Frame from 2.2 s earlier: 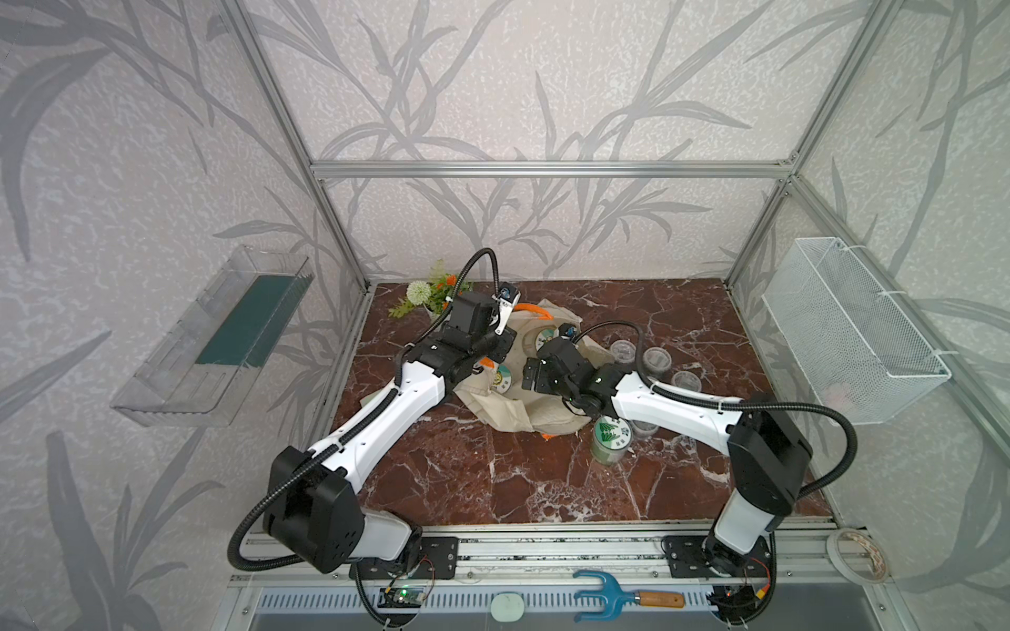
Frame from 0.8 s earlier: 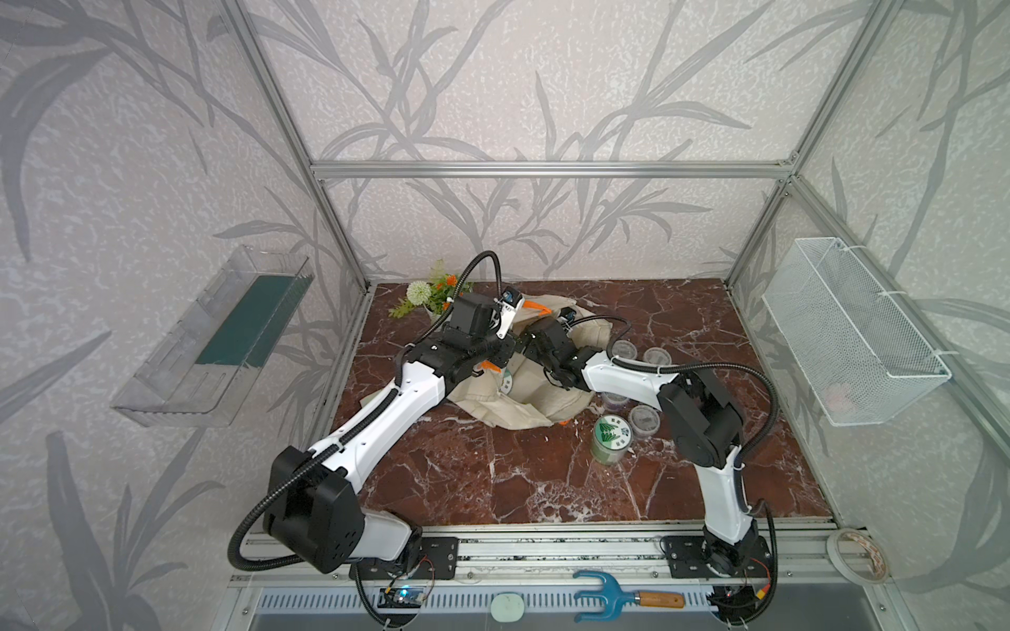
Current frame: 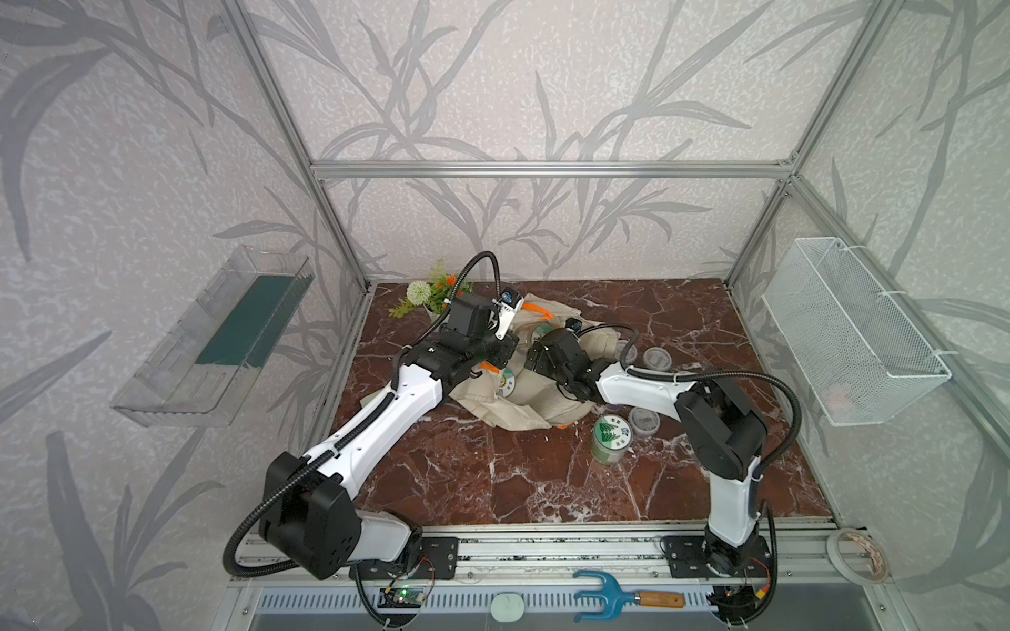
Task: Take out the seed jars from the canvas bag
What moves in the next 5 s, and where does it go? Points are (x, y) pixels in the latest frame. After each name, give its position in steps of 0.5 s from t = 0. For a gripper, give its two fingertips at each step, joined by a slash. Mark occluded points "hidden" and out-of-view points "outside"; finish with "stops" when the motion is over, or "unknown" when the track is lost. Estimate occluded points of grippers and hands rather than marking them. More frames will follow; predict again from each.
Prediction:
seed jar with teal floral lid: (540, 336) hidden hidden hidden hidden hidden (538, 334) (558, 334) (621, 356) (664, 375) hidden
robot's right gripper: (529, 351)/(557, 363) (529, 341)/(561, 353) (525, 339)/(557, 352) (516, 339)/(547, 350) (518, 342)/(549, 352) (518, 342)/(543, 351) (520, 348)/(548, 353) (539, 341)/(569, 342) (608, 359)/(645, 359) (675, 411)/(719, 417) (669, 428)/(708, 438)

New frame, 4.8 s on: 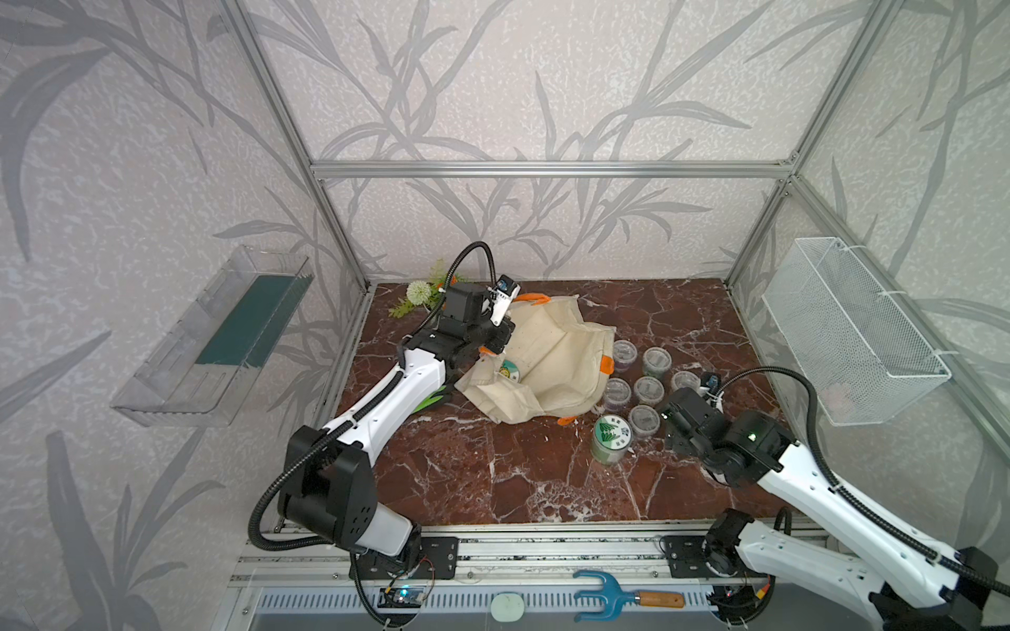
beige canvas bag with orange handles: (537, 361) (539, 361) (535, 352) (528, 342) (524, 338) (523, 338) (528, 344) (537, 360) stops
robot's left gripper: (509, 320)/(509, 320) (511, 321)/(511, 321) (504, 312)/(509, 315) (473, 300)/(502, 312) (446, 294)/(484, 304) (474, 315)/(483, 317) (499, 318)/(500, 319) (506, 319)/(508, 320) (508, 323)/(509, 324) (495, 315)/(496, 316) (503, 321)/(504, 322)
robot's right gripper: (675, 426)/(717, 435) (666, 430)/(703, 442) (664, 429)/(702, 445) (668, 399)/(711, 419) (668, 396)/(711, 414) (663, 373)/(707, 387) (542, 357)/(584, 351) (510, 369)/(549, 367) (498, 362)/(535, 363) (484, 358)/(521, 357) (483, 370)/(518, 366)

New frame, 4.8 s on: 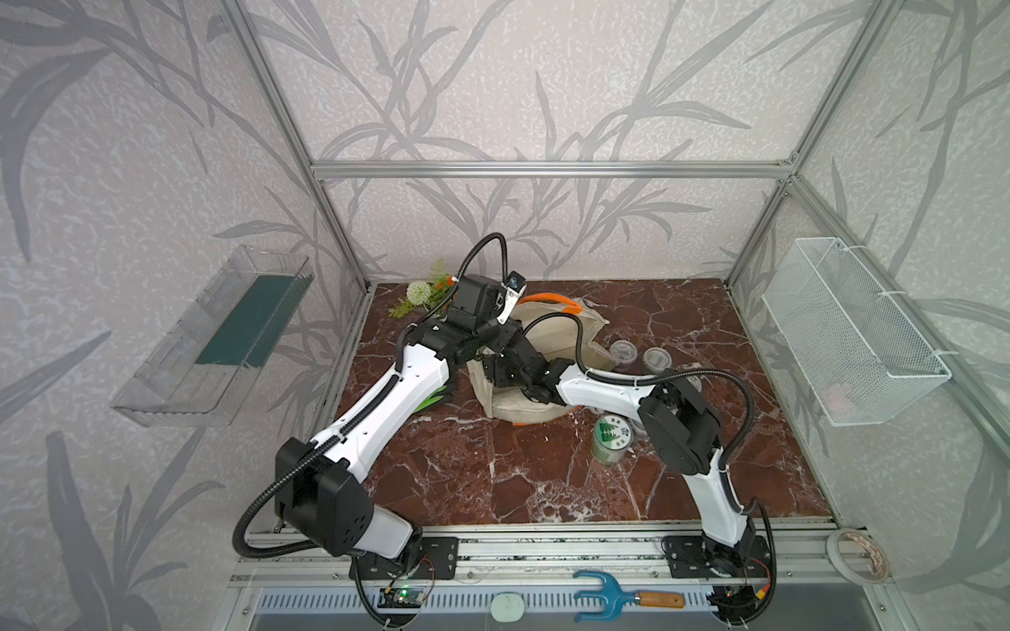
beige canvas bag with orange handles: (538, 360) (538, 363) (535, 363) (535, 363) (534, 363) (528, 357) (519, 348) (518, 336) stops
seed jar with sunflower lid: hidden hidden hidden hidden hidden (521, 347) (542, 353) (579, 391) (563, 431) (562, 442) (560, 440)
robot's left gripper: (504, 318)/(506, 319) (501, 322)/(502, 323) (498, 321)/(499, 322) (497, 321)/(498, 322) (494, 321)/(496, 322) (487, 317)/(488, 317) (480, 306)/(481, 306) stops
robot's right gripper: (481, 367)/(516, 364) (481, 368)/(516, 364) (473, 358)/(508, 354) (477, 360)/(507, 356) (477, 361)/(507, 357) (495, 357)/(527, 354) (527, 348)/(563, 343) (568, 402)/(606, 390) (549, 442)/(585, 428) (543, 448)/(577, 436) (566, 395)/(606, 395)

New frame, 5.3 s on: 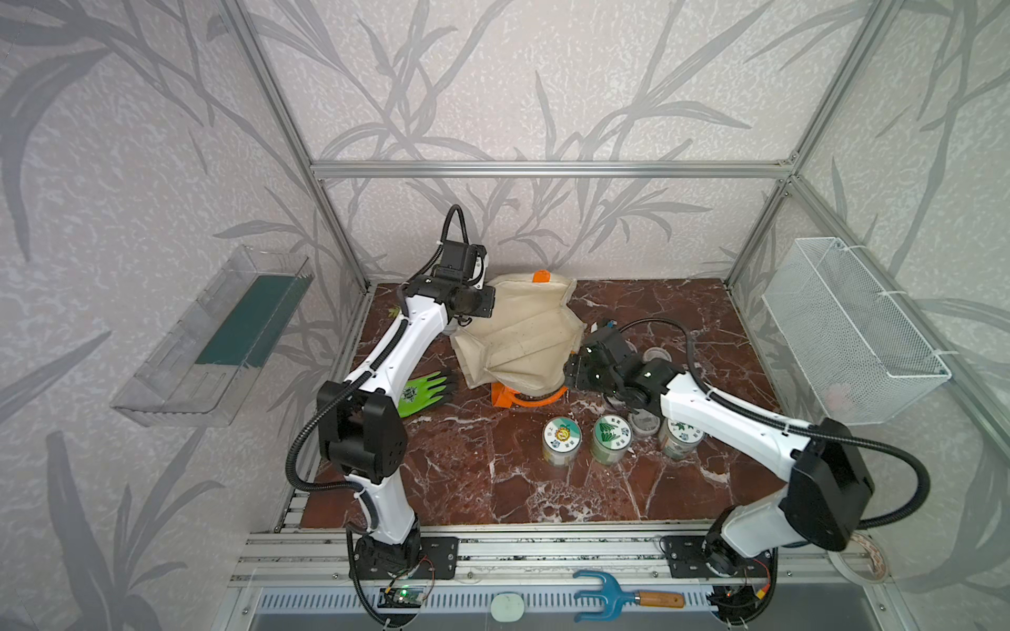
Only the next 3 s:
beige canvas bag with orange handles: (518, 336) (519, 328) (537, 330) (532, 319) stops
robot's left gripper: (483, 301)/(484, 301) (491, 302)/(492, 302) (515, 314)/(519, 313) (484, 295)/(516, 288) (407, 345)/(450, 340) (390, 386)/(431, 378) (387, 380)/(426, 370)
robot's right gripper: (564, 368)/(594, 373) (572, 336)/(575, 336) (586, 314)/(593, 316) (583, 291)/(619, 296) (657, 335)/(703, 337) (651, 369)/(690, 366) (642, 368)/(681, 361)

